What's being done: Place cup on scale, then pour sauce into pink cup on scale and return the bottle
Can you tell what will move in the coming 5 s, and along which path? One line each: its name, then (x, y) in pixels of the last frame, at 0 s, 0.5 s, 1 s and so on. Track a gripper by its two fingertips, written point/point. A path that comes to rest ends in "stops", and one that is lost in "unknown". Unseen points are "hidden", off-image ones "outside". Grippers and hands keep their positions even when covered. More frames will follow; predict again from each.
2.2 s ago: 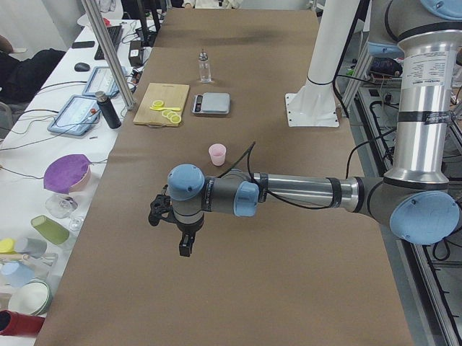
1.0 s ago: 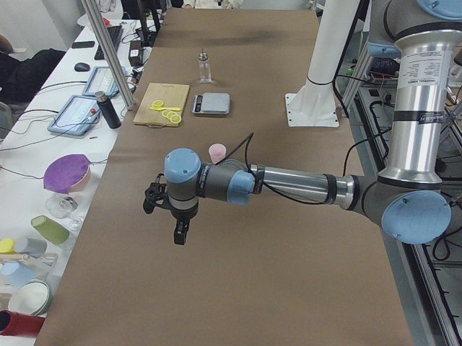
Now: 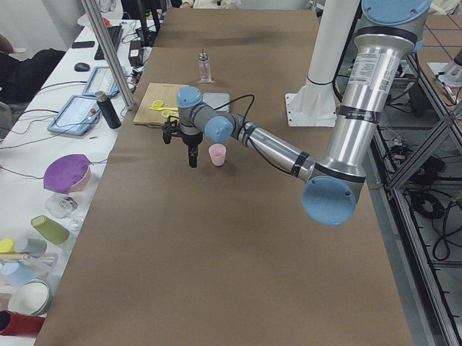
pink cup: (217, 154) (217, 154) (218, 154) (219, 154) (220, 154) (212, 133) (210, 117) (211, 105) (212, 93) stops
robot's left gripper: (194, 167)/(195, 150) (207, 157)/(207, 142) (215, 164)/(214, 150) (220, 166)/(220, 153) (221, 160)/(221, 157) (213, 142)/(213, 142) (212, 105)/(211, 104) (212, 88)/(212, 88) (215, 94)/(214, 94) (218, 96)/(218, 95) (215, 98)/(212, 92)
robot's right gripper: (221, 5)/(222, 1) (221, 5)/(222, 1) (221, 6)/(222, 1) (221, 5)/(222, 1) (220, 5)/(221, 1) (214, 3)/outside (203, 1)/outside (203, 5)/outside (212, 9)/(210, 3) (216, 14)/(214, 7) (215, 16)/(212, 9)

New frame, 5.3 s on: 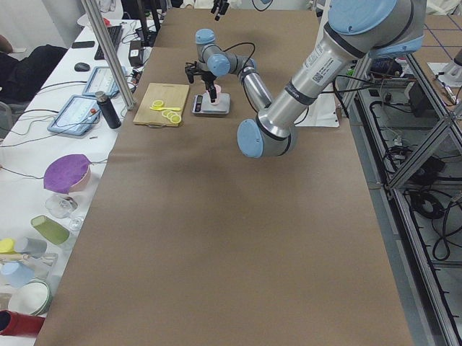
robot's left gripper: (213, 103)/(208, 91) (207, 108)/(203, 96) (206, 113)/(202, 100) (206, 114)/(202, 102) (205, 115)/(202, 103) (205, 115)/(202, 103) (205, 116)/(202, 104) (206, 116)/(202, 104) (206, 116)/(202, 104) (205, 116)/(201, 104) (202, 120)/(199, 107)
robot's right gripper: (216, 20)/(213, 13) (226, 42)/(223, 35) (225, 61)/(222, 53) (222, 67)/(219, 59) (214, 68)/(212, 59) (208, 69)/(206, 60) (206, 69)/(204, 60) (206, 70)/(204, 61) (203, 70)/(201, 63) (197, 62)/(195, 55) (207, 67)/(204, 56)

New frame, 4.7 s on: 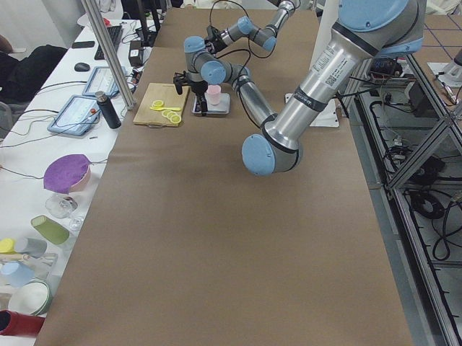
robot's left gripper: (204, 116)/(200, 104) (199, 126)/(197, 113) (196, 137)/(195, 123) (196, 142)/(196, 129) (195, 145)/(194, 132) (194, 147)/(193, 133) (193, 146)/(193, 133) (192, 145)/(192, 132) (192, 142)/(192, 128) (193, 138)/(192, 124) (193, 138)/(193, 124)
robot's right gripper: (200, 61)/(197, 53) (212, 69)/(209, 58) (212, 65)/(209, 55) (209, 65)/(206, 55) (207, 65)/(205, 55) (208, 64)/(206, 55) (208, 65)/(207, 55) (208, 70)/(206, 58) (207, 64)/(204, 53) (214, 56)/(212, 47) (219, 57)/(216, 51)

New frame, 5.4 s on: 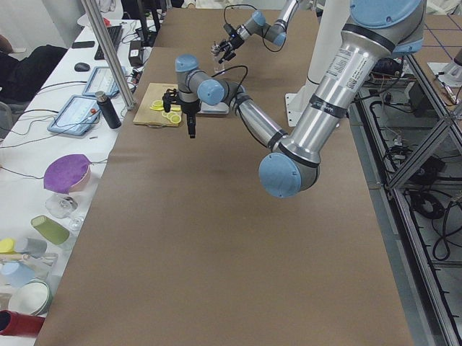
robot's right gripper: (219, 62)/(215, 56) (219, 63)/(215, 57) (219, 63)/(215, 57) (219, 64)/(215, 58) (219, 65)/(215, 59) (219, 65)/(215, 59) (219, 66)/(215, 60) (220, 67)/(216, 61) (220, 67)/(216, 61) (224, 64)/(218, 57) (233, 59)/(228, 53)

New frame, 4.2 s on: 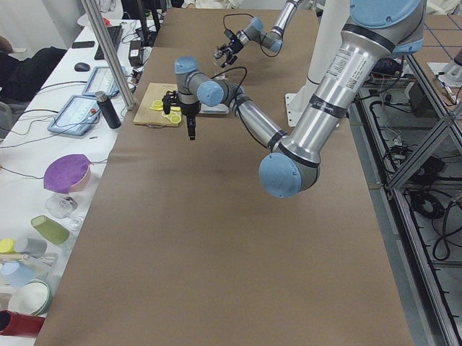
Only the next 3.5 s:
robot's left gripper: (193, 140)/(193, 126) (193, 140)/(193, 126) (194, 137)/(193, 123) (197, 126)/(196, 112) (180, 146)/(183, 131) (159, 213)/(168, 192) (177, 246)/(182, 221) (179, 248)/(184, 222)
robot's right gripper: (222, 67)/(216, 59) (227, 63)/(221, 56) (236, 57)/(230, 51) (226, 37)/(221, 33) (223, 17)/(220, 10) (223, 10)/(223, 6) (223, 7)/(224, 3) (222, 6)/(223, 2)

